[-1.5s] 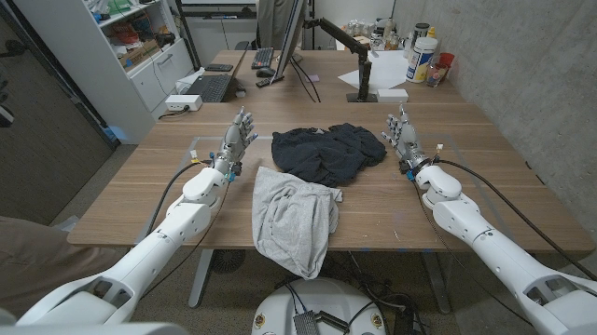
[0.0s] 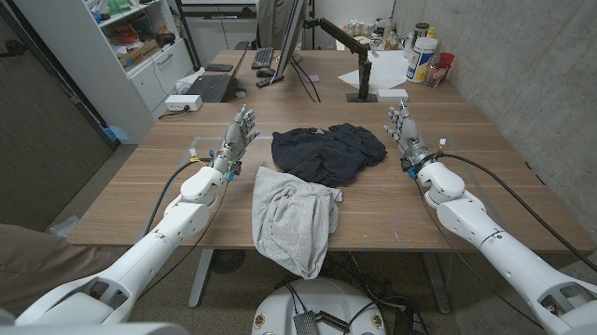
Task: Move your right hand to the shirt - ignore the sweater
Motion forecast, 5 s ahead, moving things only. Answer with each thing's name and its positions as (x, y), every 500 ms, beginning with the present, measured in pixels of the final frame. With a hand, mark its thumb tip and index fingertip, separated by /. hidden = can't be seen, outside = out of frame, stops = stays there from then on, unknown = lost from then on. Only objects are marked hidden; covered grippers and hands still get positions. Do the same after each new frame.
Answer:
left robot hand: (242, 113)/(245, 105) (240, 113)/(244, 106) (238, 114)/(243, 107) (237, 114)/(241, 107) (235, 114)/(240, 107) (234, 115)/(239, 107) (233, 115)/(238, 108) (231, 116)/(237, 109) stops
right robot hand: (405, 110)/(402, 101) (403, 110)/(399, 101) (401, 110)/(397, 101) (398, 110)/(394, 101) (395, 109)/(390, 100) (392, 109)/(387, 100) (388, 108)/(385, 100) (384, 108)/(382, 100) (375, 110)/(374, 100) (366, 112)/(365, 100) (356, 116)/(355, 102)

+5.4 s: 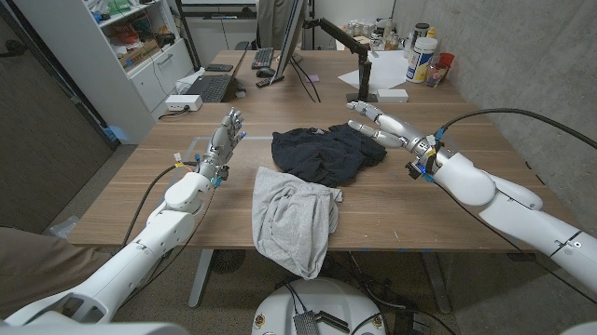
left robot hand: (228, 116)/(233, 108) (228, 117)/(233, 109) (228, 118)/(233, 110) (228, 119)/(233, 111) (228, 120)/(233, 112) (228, 121)/(234, 112) (229, 120)/(234, 112) (228, 119)/(233, 111) (224, 119)/(230, 111) (219, 120)/(226, 111) (214, 122)/(221, 113)
right robot hand: (349, 122)/(347, 105) (343, 131)/(340, 109) (338, 139)/(335, 114) (332, 144)/(329, 116) (325, 150)/(319, 122) (318, 158)/(310, 128) (313, 164)/(303, 134) (307, 171)/(298, 138) (300, 175)/(290, 142) (293, 179)/(282, 145) (287, 184)/(276, 149)

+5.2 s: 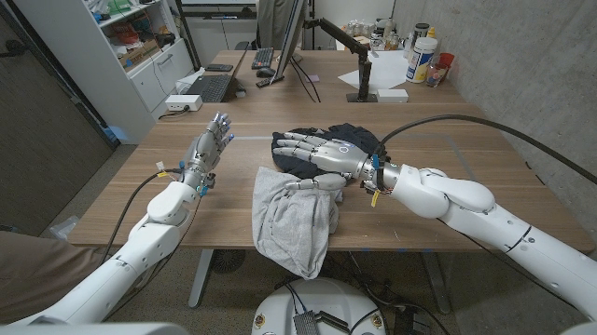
left robot hand: (212, 123)/(219, 114) (214, 122)/(221, 113) (215, 121)/(222, 112) (216, 121)/(223, 112) (216, 122)/(222, 112) (216, 122)/(222, 113) (218, 122)/(224, 113) (220, 122)/(226, 113) stops
right robot hand: (285, 186)/(273, 151) (282, 188)/(271, 153) (280, 190)/(268, 156) (278, 193)/(265, 159) (275, 197)/(262, 163) (273, 201)/(260, 167) (275, 203)/(262, 171) (278, 206)/(264, 175) (280, 209)/(266, 179) (282, 212)/(267, 183) (284, 214)/(269, 187)

